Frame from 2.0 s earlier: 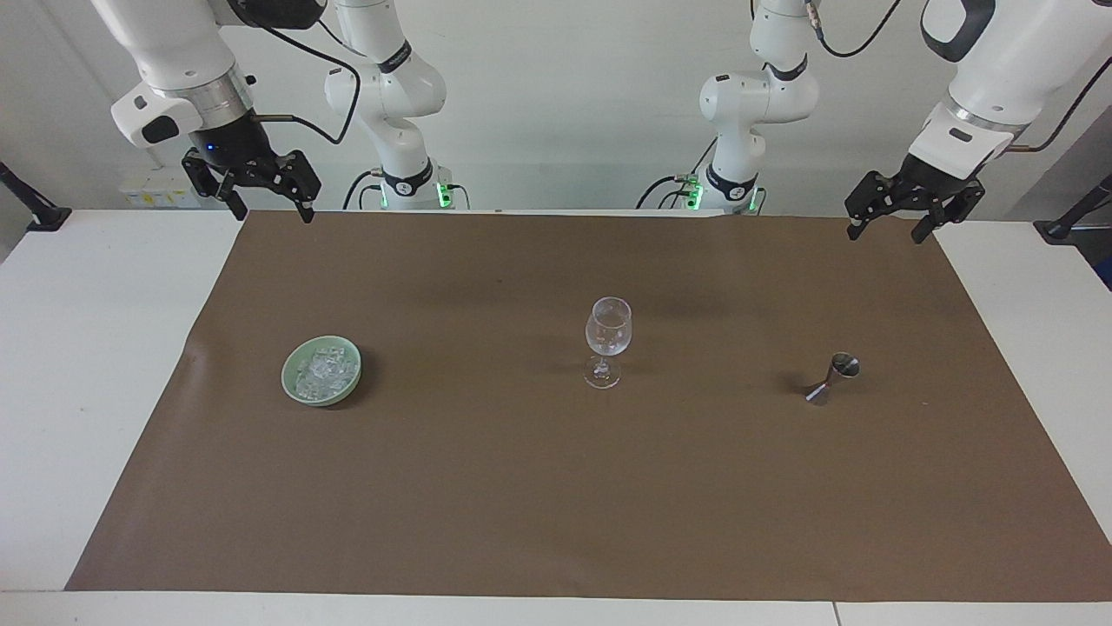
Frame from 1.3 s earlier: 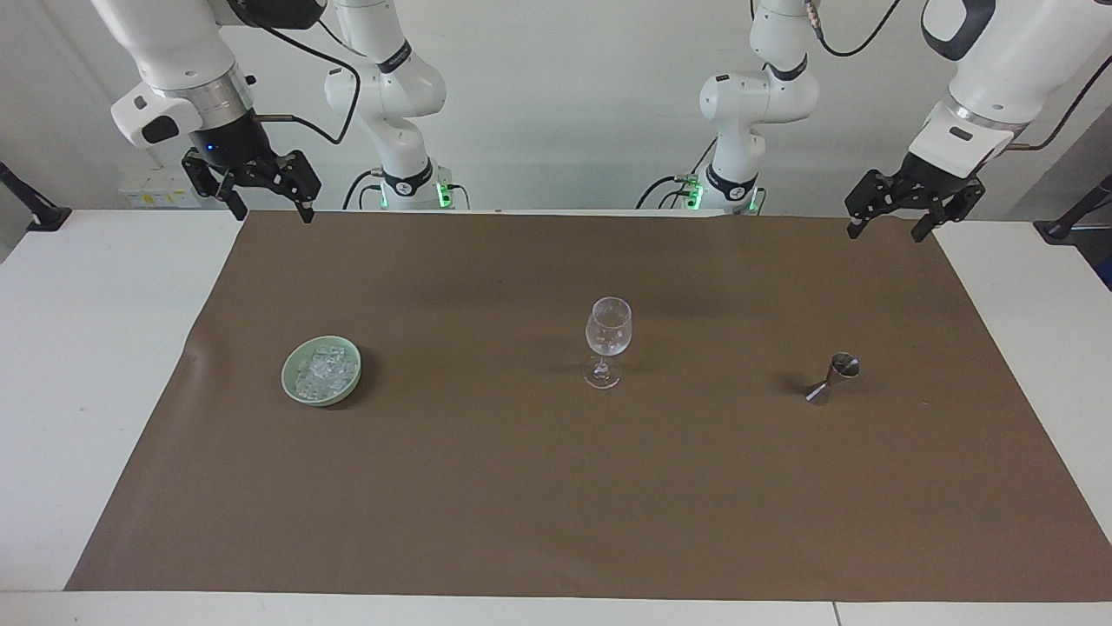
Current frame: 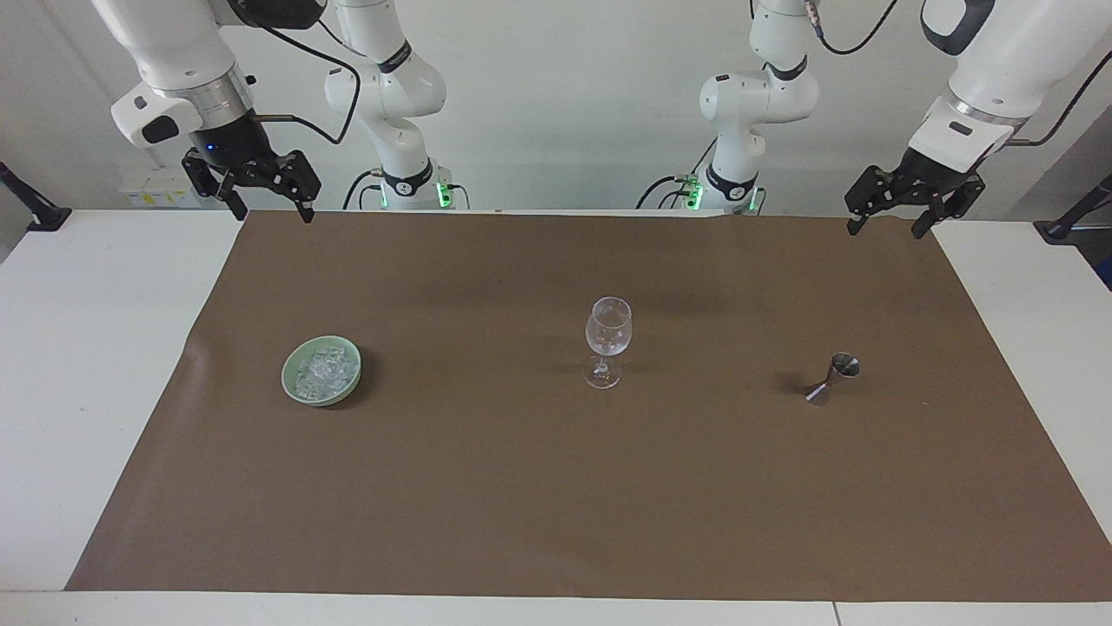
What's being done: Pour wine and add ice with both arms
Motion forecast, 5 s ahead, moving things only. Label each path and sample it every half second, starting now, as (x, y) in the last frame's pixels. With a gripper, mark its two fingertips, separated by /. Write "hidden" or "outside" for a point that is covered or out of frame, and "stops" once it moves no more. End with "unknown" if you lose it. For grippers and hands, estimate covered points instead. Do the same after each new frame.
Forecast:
robot's left gripper: (856, 230)/(916, 233) (854, 237)/(914, 240) (866, 282)/(926, 285) (879, 326)/(932, 319) (899, 355)/(925, 332) (937, 397)/(930, 359) (937, 414)/(910, 370) (955, 400)/(919, 355) (928, 396)/(891, 352) (884, 399)/(854, 355) (863, 393)/(836, 352)

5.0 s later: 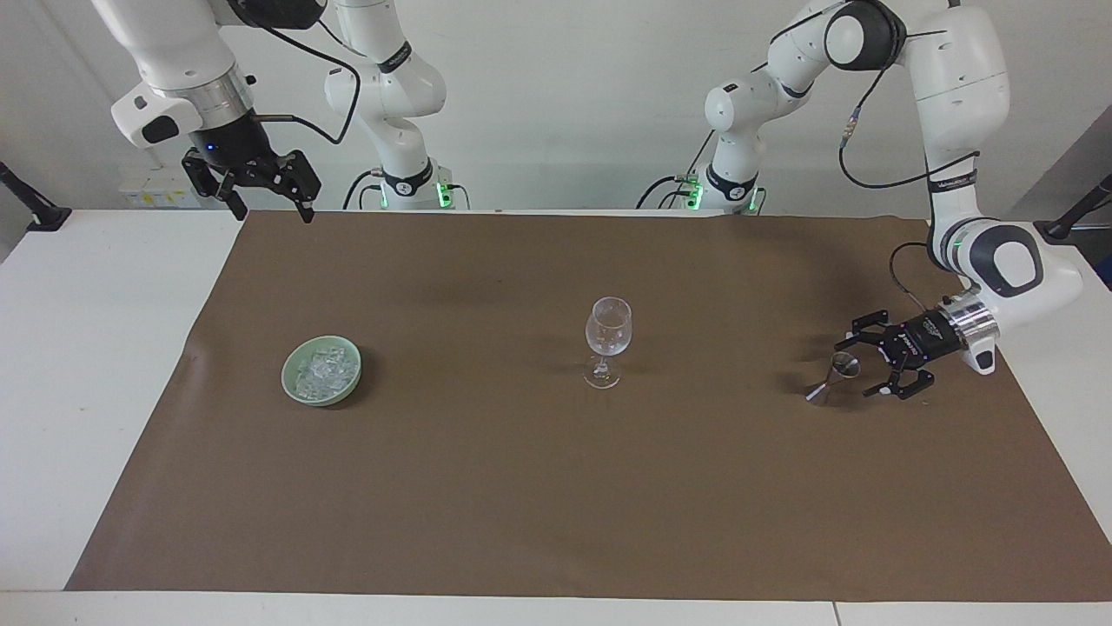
robot's left gripper: (862, 393)/(835, 351) (838, 392)/(811, 354) (843, 395)/(812, 357) (842, 396)/(810, 358) (838, 397)/(805, 359) (830, 394)/(806, 366) (829, 392)/(809, 369) (831, 392)/(814, 373) (834, 392)/(817, 375) stops

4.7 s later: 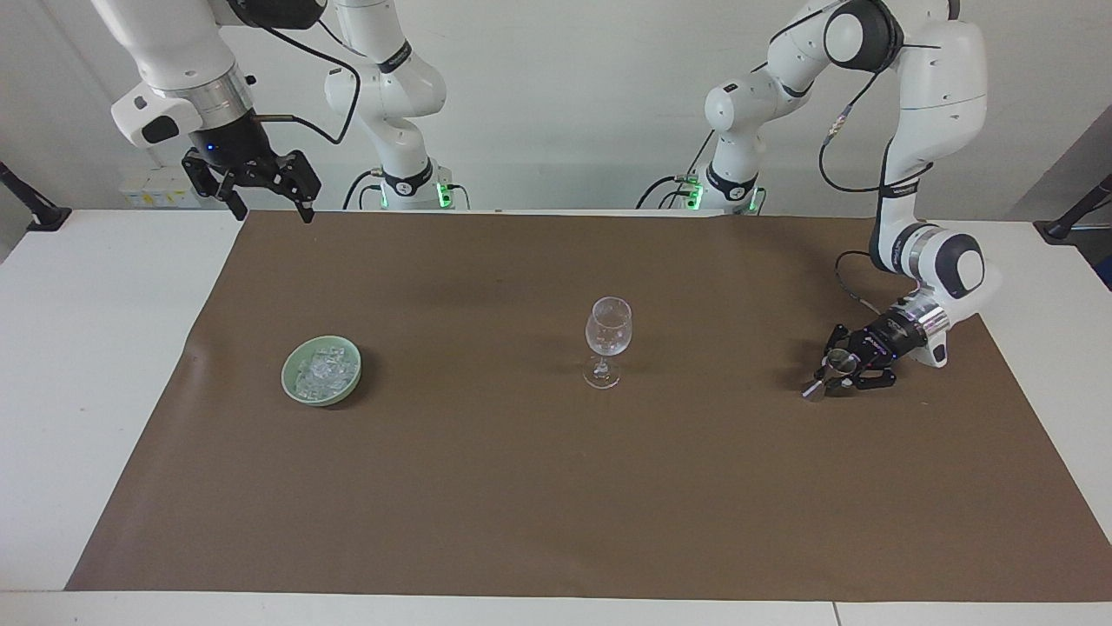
metal jigger: (829, 376) (830, 377) (849, 376) (860, 349) (794, 341) (718, 332) (688, 311) (665, 307) stops
robot's left gripper: (830, 390)/(820, 379) (831, 389)/(823, 380) (853, 390)/(844, 381) (863, 362)/(853, 352) (786, 357)/(776, 347) (716, 347)/(706, 338) (692, 322)/(684, 314) (659, 319)/(653, 314) (654, 317)/(649, 314) (656, 318)/(653, 317) (663, 318)/(661, 318)

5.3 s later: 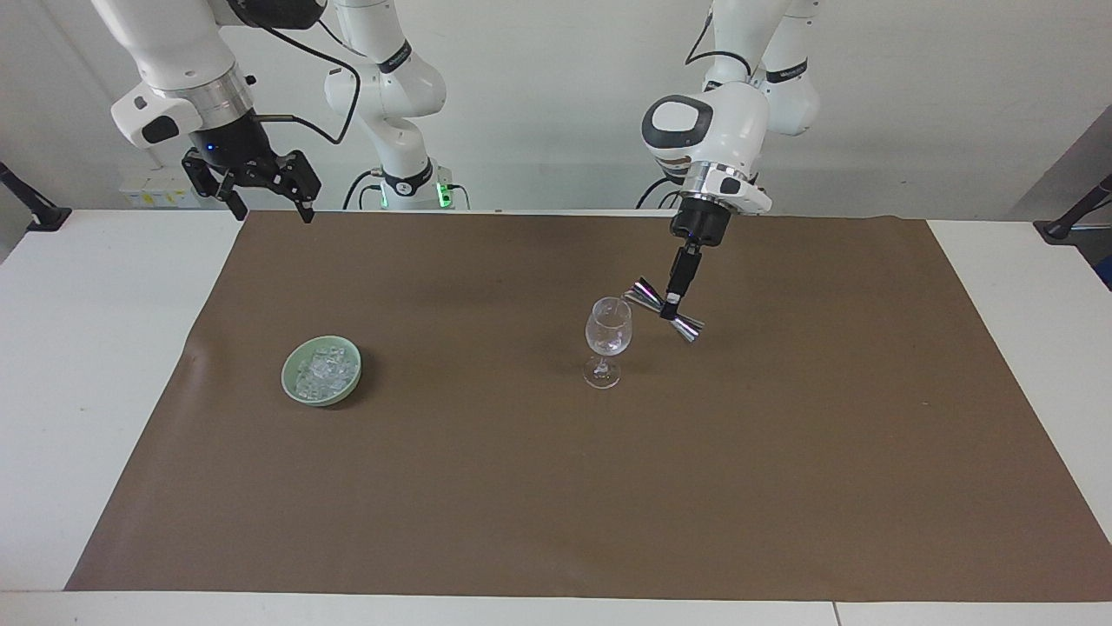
metal jigger: (664, 309) (662, 311) (655, 319) (652, 324) (663, 331) (714, 343) (790, 353) (830, 371) (832, 379) (825, 381) (824, 380)
robot's left gripper: (668, 319)/(667, 319) (666, 320)/(667, 321) (655, 331)/(660, 333) (654, 330)/(659, 333) (661, 342)/(662, 342) (717, 352)/(711, 348) (796, 365)/(786, 358) (841, 390)/(830, 383) (837, 392)/(826, 385) (827, 394)/(817, 387) (836, 398)/(815, 384)
robot's right gripper: (244, 216)/(307, 218) (244, 216)/(307, 218) (244, 216)/(307, 218) (244, 216)/(307, 218) (244, 216)/(307, 218) (244, 216)/(306, 218) (250, 229)/(311, 231) (268, 282)/(327, 279) (279, 352)/(337, 342) (297, 379)/(349, 368) (303, 376)/(352, 365)

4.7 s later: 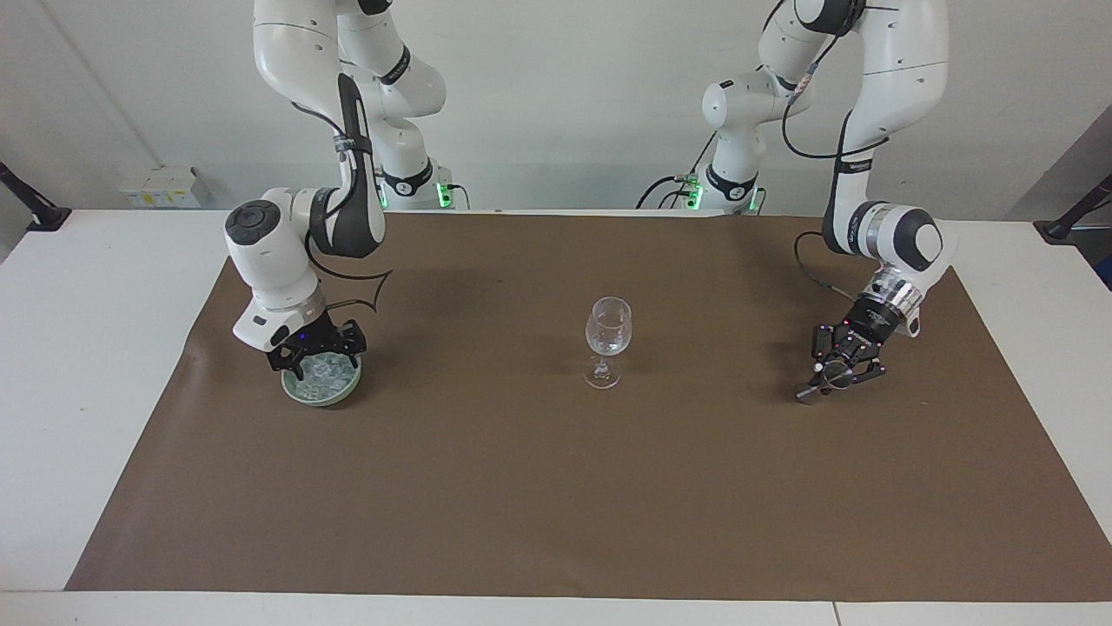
clear ice cube: (325, 370) (325, 370) (325, 370) (325, 370) (324, 369) (314, 361) (372, 345) (459, 328) (560, 311) (606, 305) (615, 310)
robot's left gripper: (827, 395)/(816, 388) (853, 400)/(816, 375) (858, 397)/(813, 367) (890, 382)/(851, 350) (929, 371)/(916, 344) (947, 351)/(969, 331) (923, 287)/(973, 278) (890, 239)/(952, 240) (855, 237)/(918, 241) stops
robot's right gripper: (303, 377)/(353, 366) (303, 376)/(345, 367) (309, 373)/(340, 366) (313, 372)/(337, 367) (318, 370)/(330, 367) (305, 360)/(318, 357) (345, 348)/(359, 347) (458, 326)/(472, 326) (558, 309)/(570, 309) (605, 305)/(618, 303) (611, 313)/(624, 312)

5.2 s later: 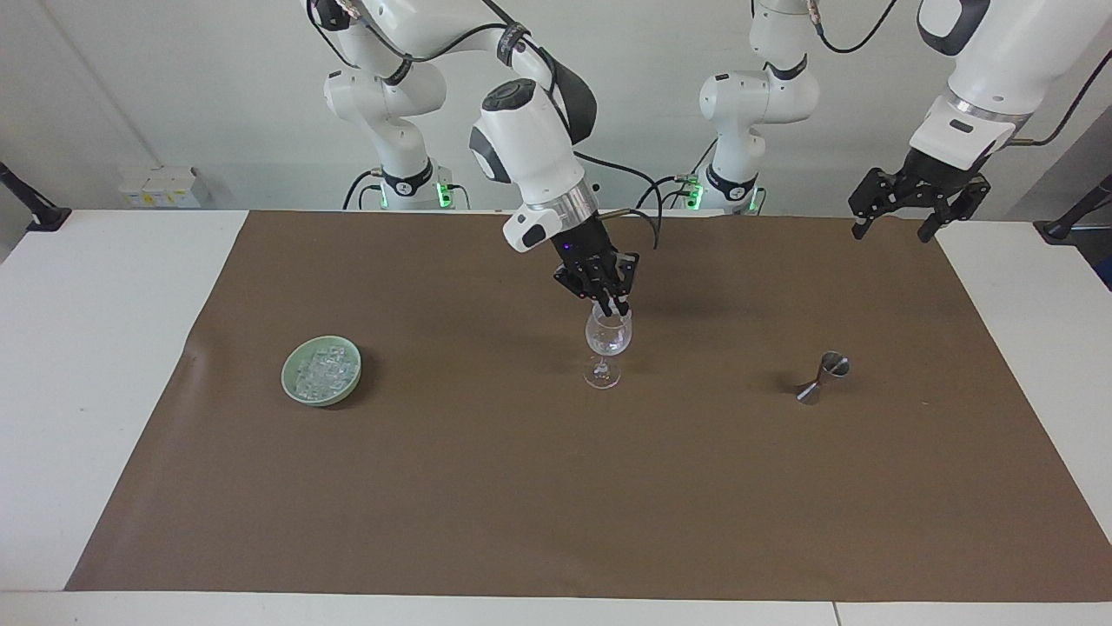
clear ice cube: (615, 313) (614, 314) (610, 325) (608, 339) stops
robot's right gripper: (611, 314)/(623, 313) (609, 315)/(621, 314) (601, 315)/(628, 313) (599, 313)/(633, 310) (545, 331)/(598, 329) (419, 336)/(474, 342) (321, 295)/(380, 304) (262, 259)/(320, 269) (228, 228)/(287, 236) (230, 225)/(289, 231) (230, 219)/(292, 224)

